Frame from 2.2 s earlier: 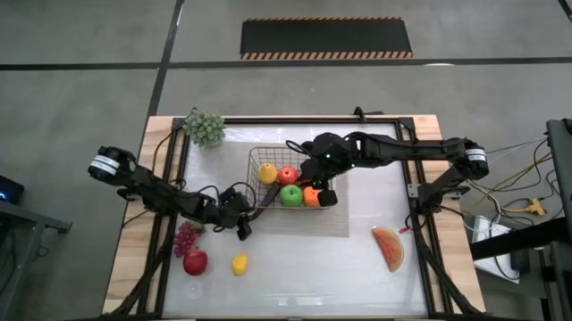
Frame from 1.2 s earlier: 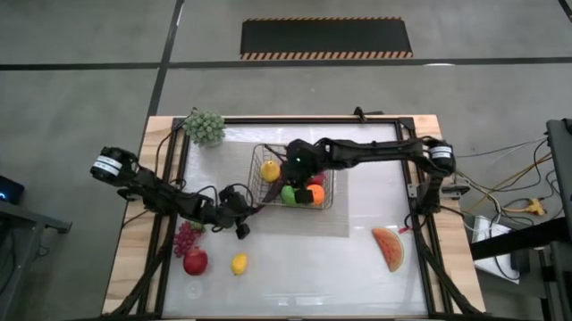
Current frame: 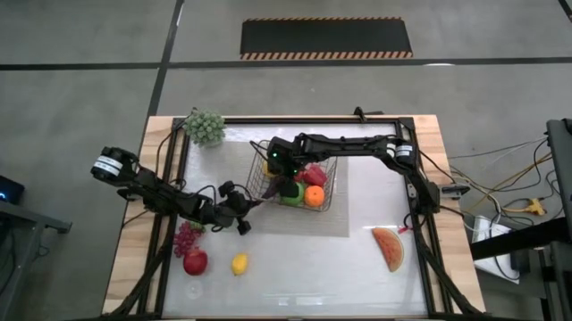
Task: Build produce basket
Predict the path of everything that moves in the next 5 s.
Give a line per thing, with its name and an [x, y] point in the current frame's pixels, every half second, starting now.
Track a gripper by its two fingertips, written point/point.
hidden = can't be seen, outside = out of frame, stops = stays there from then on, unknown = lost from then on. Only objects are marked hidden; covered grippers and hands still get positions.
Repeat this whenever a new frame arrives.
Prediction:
robot's right gripper: [279, 187]/[279, 173] [283, 184]/[284, 170] [278, 178]/[281, 166] [277, 179]/[281, 167] [277, 179]/[280, 167] [276, 180]/[281, 170] [276, 183]/[281, 173] [275, 183]/[280, 175] [274, 184]/[280, 175] [269, 182]/[274, 175] [265, 183]/[269, 176]

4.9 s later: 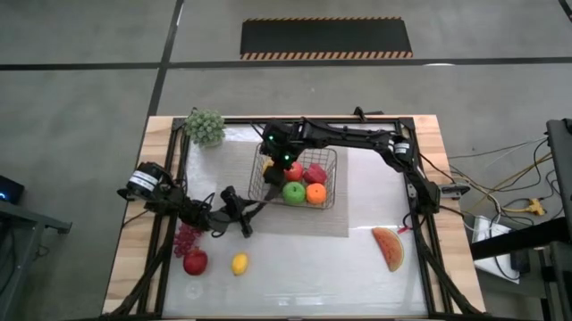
dark purple eggplant: [271, 193] [272, 193] [273, 192] [273, 190] [273, 190] [273, 190] [274, 189] [275, 186] [278, 181] [278, 178] [284, 171]
robot's left gripper: [259, 202]/[261, 208] [259, 204]/[260, 208] [259, 205]/[259, 205] [260, 202]/[260, 202] [260, 200]/[260, 201] [261, 201]/[262, 201] [261, 203]/[262, 205] [258, 204]/[261, 211] [257, 204]/[260, 211] [255, 205]/[257, 212] [255, 218]/[255, 225]
robot's right gripper: [266, 181]/[269, 175] [272, 182]/[275, 174] [278, 182]/[275, 172] [278, 186]/[274, 176] [278, 189]/[274, 179] [278, 192]/[274, 183] [277, 189]/[276, 186] [280, 183]/[279, 180] [286, 175]/[284, 173] [280, 175]/[278, 171] [288, 165]/[286, 161]

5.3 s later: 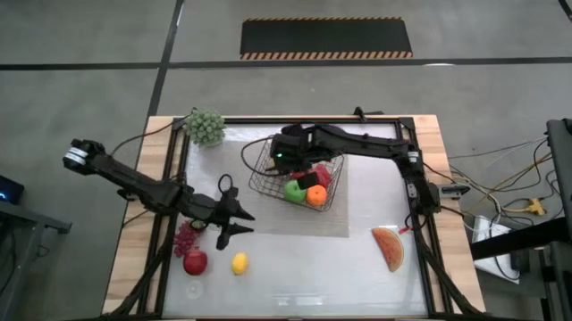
dark purple eggplant: [287, 168] [295, 167] [301, 173] [302, 174] stops
yellow pear: hidden [279, 164] [279, 164] [270, 172] stops
robot's left gripper: [255, 220]/[253, 230] [255, 188]/[253, 195] [258, 189]/[257, 195] [262, 202]/[262, 206] [259, 198]/[258, 201] [260, 196]/[259, 200] [261, 196]/[261, 200] [261, 196]/[261, 200] [255, 216]/[255, 220] [247, 238]/[248, 241] [204, 257]/[205, 260]
robot's right gripper: [293, 161]/[292, 157] [308, 166]/[307, 162] [315, 172]/[314, 167] [315, 172]/[315, 168] [306, 178]/[306, 174] [308, 179]/[308, 176] [304, 178]/[305, 172] [309, 178]/[310, 171] [311, 183]/[311, 177] [313, 205]/[312, 200] [312, 208]/[312, 204]

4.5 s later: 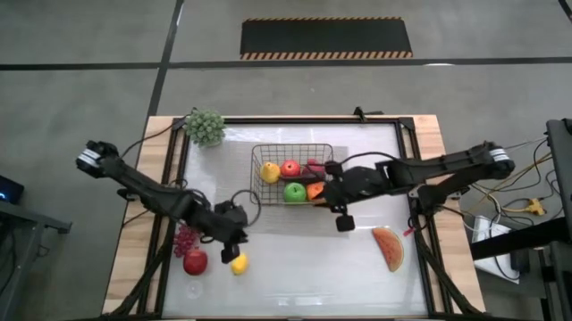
dark red pomegranate: [195, 261] [195, 261] hidden [200, 251] [208, 238] [214, 230] [214, 228] [214, 227] [214, 226] [214, 225] [242, 207]
robot's left gripper: [247, 238]/[248, 241] [204, 257]/[205, 260] [180, 260]/[194, 270] [183, 263]/[201, 271] [187, 260]/[204, 269] [200, 233]/[215, 244] [209, 225]/[211, 244] [212, 220]/[210, 240] [214, 221]/[213, 240] [213, 222]/[212, 237] [237, 200]/[241, 216]

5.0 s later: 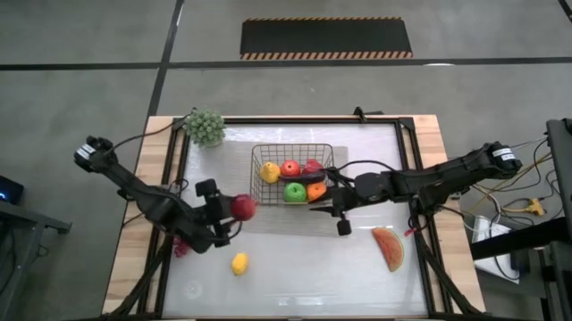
dark red pomegranate: [242, 207] [262, 210] [263, 206] [263, 199] [264, 198] [265, 198] [265, 197] [267, 195] [273, 182] [271, 185] [270, 187]
robot's left gripper: [237, 200]/[241, 216] [257, 204]/[261, 222] [251, 196]/[256, 215] [253, 190]/[258, 209] [254, 190]/[259, 209] [254, 190]/[259, 209] [254, 189]/[260, 207] [254, 183]/[263, 209] [250, 177]/[261, 201] [238, 166]/[252, 189] [237, 164]/[252, 186]
robot's right gripper: [309, 209]/[309, 205] [302, 207]/[301, 201] [295, 204]/[294, 189] [273, 206]/[272, 192] [260, 199]/[259, 190] [258, 196]/[258, 196] [258, 196]/[258, 195] [257, 194]/[257, 194] [265, 171]/[265, 171] [258, 175]/[258, 175] [259, 176]/[259, 176]

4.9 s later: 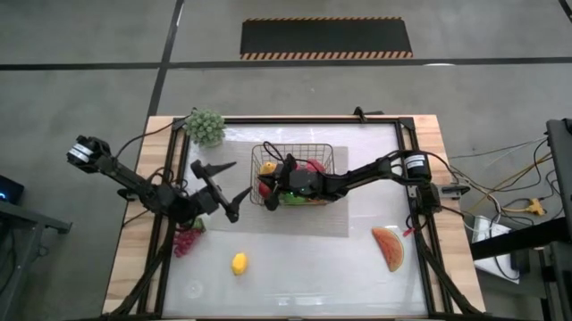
watermelon slice: [389, 248] [389, 248] [389, 248] [389, 248] [389, 248] [389, 248] [389, 248] [387, 250] [380, 255] [373, 260] [326, 250]
robot's right gripper: [259, 176]/[259, 176] [258, 177]/[260, 173] [262, 174]/[264, 169] [295, 197]/[295, 196] [352, 232]/[353, 231] [390, 242]/[393, 239] [386, 247]/[400, 237] [386, 250]/[396, 240] [384, 250]/[387, 246] [377, 253]/[379, 249] [328, 246]/[329, 243]

